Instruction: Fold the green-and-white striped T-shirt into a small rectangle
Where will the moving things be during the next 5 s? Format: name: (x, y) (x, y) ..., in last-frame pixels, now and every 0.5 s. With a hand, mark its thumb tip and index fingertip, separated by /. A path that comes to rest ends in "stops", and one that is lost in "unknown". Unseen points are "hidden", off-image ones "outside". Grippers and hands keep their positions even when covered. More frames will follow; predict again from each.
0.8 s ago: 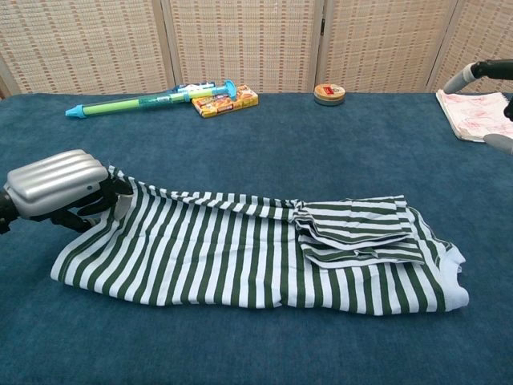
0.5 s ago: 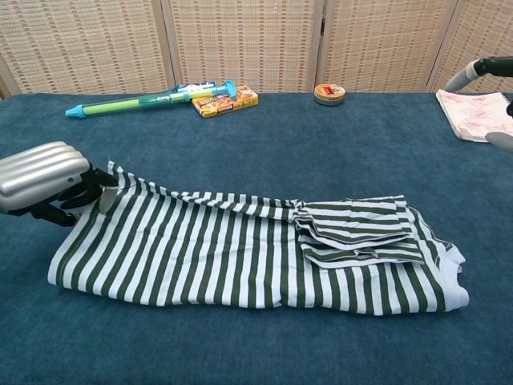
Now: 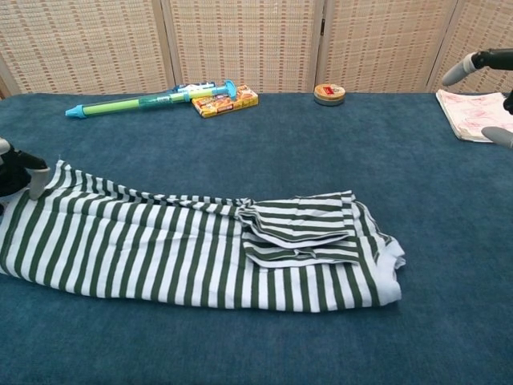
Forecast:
green-and-white striped T-shirt: (193, 247) (152, 245) (174, 245) (216, 246) (238, 246) (248, 247) (253, 247) stops
left robot hand: (10, 209)/(34, 198) (0, 209)/(1, 199) (69, 187)/(81, 178) (162, 174)/(175, 166) (243, 188)/(255, 180) (290, 201)/(302, 192) (314, 213)/(335, 197) (329, 213)/(366, 151) (282, 185)/(318, 94) (143, 154)/(164, 68) outside
right robot hand: (483, 131)/(443, 83) (486, 123)/(446, 72) (508, 116)/(478, 64) outside outside outside outside outside outside outside outside

